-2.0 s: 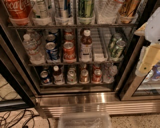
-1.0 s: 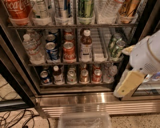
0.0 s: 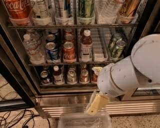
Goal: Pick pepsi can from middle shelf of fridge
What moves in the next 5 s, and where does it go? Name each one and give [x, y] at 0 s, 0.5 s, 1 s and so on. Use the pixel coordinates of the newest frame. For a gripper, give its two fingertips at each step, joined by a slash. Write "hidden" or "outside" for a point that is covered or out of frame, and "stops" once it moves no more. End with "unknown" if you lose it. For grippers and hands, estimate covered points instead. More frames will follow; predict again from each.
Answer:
robot gripper: [86, 114]/[92, 69] [73, 114]/[83, 71] [57, 111]/[71, 71] [49, 105]/[66, 67] [50, 102]/[66, 65] [46, 102]/[65, 67] [41, 103]/[62, 69] [35, 98]/[59, 67] [34, 90]/[62, 64] [34, 84]/[66, 63] [38, 77]/[71, 62]

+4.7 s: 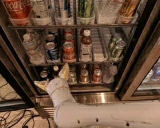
robot gripper: [34, 82]/[67, 63] [40, 75]/[73, 61] [43, 70]/[73, 60] [44, 66]/[71, 58] [44, 63]/[68, 55] [44, 59]/[63, 53] [43, 57]/[60, 53] [42, 56]/[60, 53] [42, 56]/[61, 52] [43, 56]/[61, 51] [43, 54]/[60, 49]

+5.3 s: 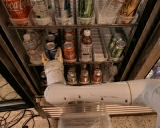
blue pepsi can: [52, 52] [52, 52] [52, 51] [52, 51] [52, 51] [51, 51] [49, 49] [50, 51] [54, 59] [61, 61] [65, 61]
robot gripper: [43, 53]/[59, 48] [44, 51]/[59, 47] [44, 51]/[58, 47] [44, 51]/[58, 47] [44, 51]/[58, 47] [42, 50]/[57, 46] [39, 47]/[56, 44] [41, 50]/[58, 47] [44, 58]/[61, 55] [51, 60]/[68, 56] [55, 61]/[70, 56]

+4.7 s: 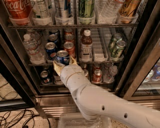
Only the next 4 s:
blue pepsi can: [64, 62] [65, 61] [67, 61] [68, 62] [66, 63] [64, 64] [65, 66] [67, 69] [69, 74]
robot gripper: [54, 61]/[70, 56] [56, 61]/[70, 56] [58, 62]/[70, 55] [59, 62]/[69, 54] [57, 64]/[67, 56] [55, 66]/[64, 57] [56, 68]/[65, 58] [58, 71]/[66, 60] [61, 77]/[68, 65]

